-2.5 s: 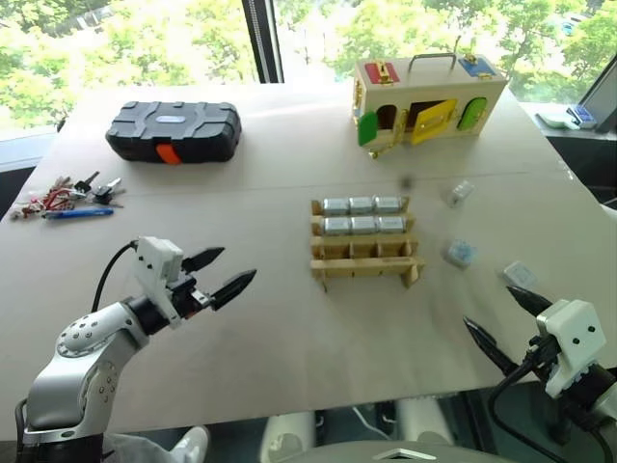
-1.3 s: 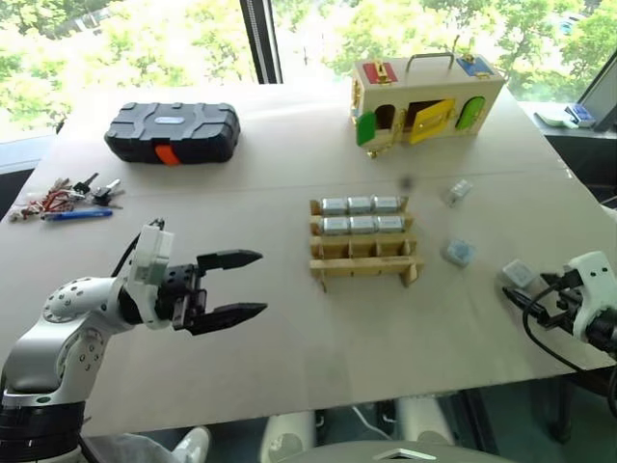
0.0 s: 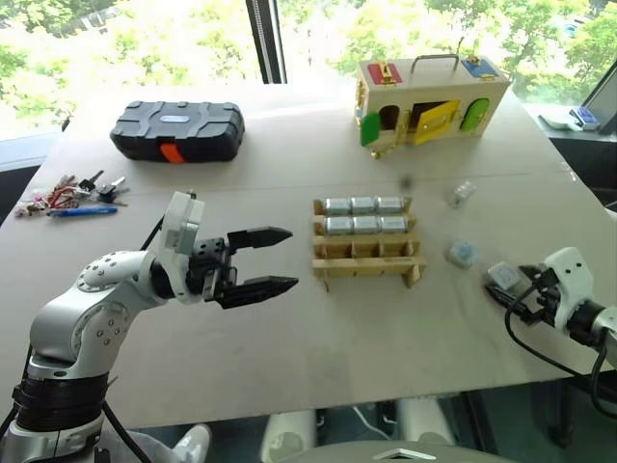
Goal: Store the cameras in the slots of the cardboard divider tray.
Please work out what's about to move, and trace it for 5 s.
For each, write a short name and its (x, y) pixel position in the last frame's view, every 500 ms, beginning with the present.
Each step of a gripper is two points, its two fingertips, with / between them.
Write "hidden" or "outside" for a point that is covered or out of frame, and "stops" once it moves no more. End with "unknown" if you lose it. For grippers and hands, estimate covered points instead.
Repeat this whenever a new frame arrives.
small silver camera: (503, 276) (503, 267) (394, 209) (367, 204) (349, 208) (338, 230) (335, 242) (340, 246) stops
left gripper: (293, 234)/(299, 280) (303, 229)/(309, 276) (357, 203)/(376, 221) (352, 195)/(377, 205) (340, 195)/(356, 207) (336, 218)/(345, 233) (338, 227)/(343, 245) (345, 234)/(348, 255) (323, 200)/(333, 234) (288, 212)/(299, 251) (277, 226)/(288, 268)
right gripper: (484, 286)/(519, 266) (487, 276)/(513, 261) (378, 226)/(397, 189) (366, 226)/(376, 182) (392, 238)/(416, 183) (430, 263)/(461, 210) (425, 273)/(459, 222) (427, 288)/(459, 235) (444, 276)/(480, 237) (452, 266)/(483, 242) (456, 261)/(477, 248)

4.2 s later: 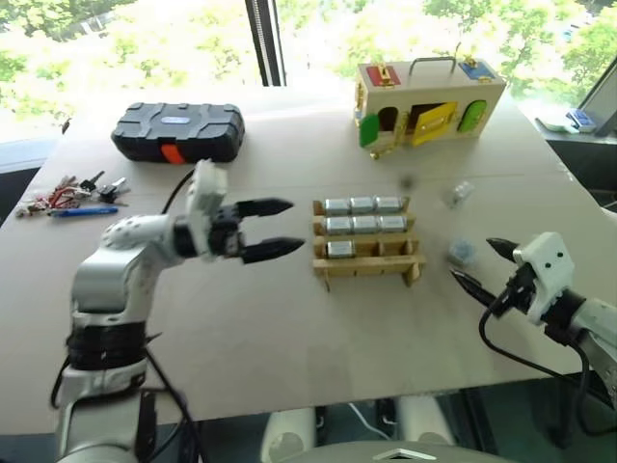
small silver camera: (462, 253) (464, 250) (441, 231) (380, 186) (360, 167) (363, 173) (374, 205) (375, 232) (374, 242) (372, 242) (369, 244)
left gripper: (294, 205)/(305, 241) (283, 218)/(294, 258) (299, 213)/(312, 246) (353, 180)/(371, 191) (359, 169)/(374, 175) (360, 171)/(372, 183) (368, 198)/(377, 217) (369, 223)/(375, 244) (369, 233)/(374, 254) (367, 232)/(371, 254) (354, 224)/(360, 248)
right gripper: (450, 269)/(486, 239) (454, 264)/(480, 245) (433, 245)/(453, 226) (377, 206)/(394, 173) (372, 214)/(391, 172) (405, 250)/(434, 202) (439, 269)/(472, 221) (455, 279)/(485, 227) (461, 278)/(490, 224) (460, 277)/(489, 225) (461, 261)/(491, 218)

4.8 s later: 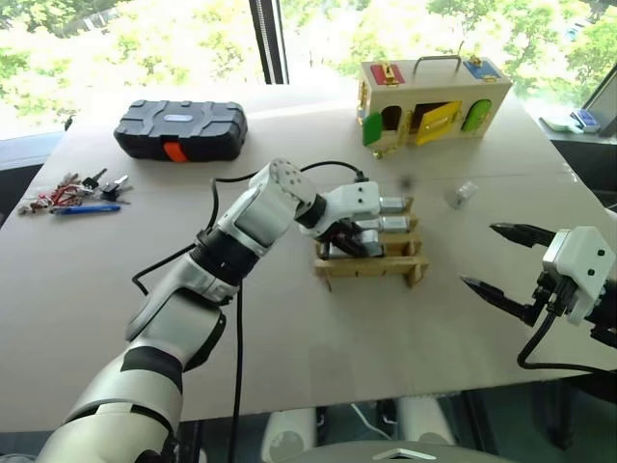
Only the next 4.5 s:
small silver camera: (463, 192) (463, 192) (463, 192) (463, 192) (460, 190) (465, 177) (392, 232) (396, 242) (397, 245) (398, 249)
left gripper: (365, 232)/(368, 255) (337, 212)/(348, 238) (309, 192)/(327, 221) (287, 182)/(312, 214) (280, 190)/(307, 222) (278, 183)/(308, 210) (277, 197)/(303, 230) (271, 213)/(295, 248) (265, 224)/(285, 265) (259, 235)/(276, 282)
right gripper: (460, 277)/(489, 226) (463, 237)/(495, 206) (466, 197)/(501, 187) (456, 177)/(492, 177) (442, 191)/(471, 185) (453, 184)/(478, 172) (383, 246)/(398, 224) (398, 257)/(402, 231) (397, 261)/(399, 231) (396, 265)/(396, 230)

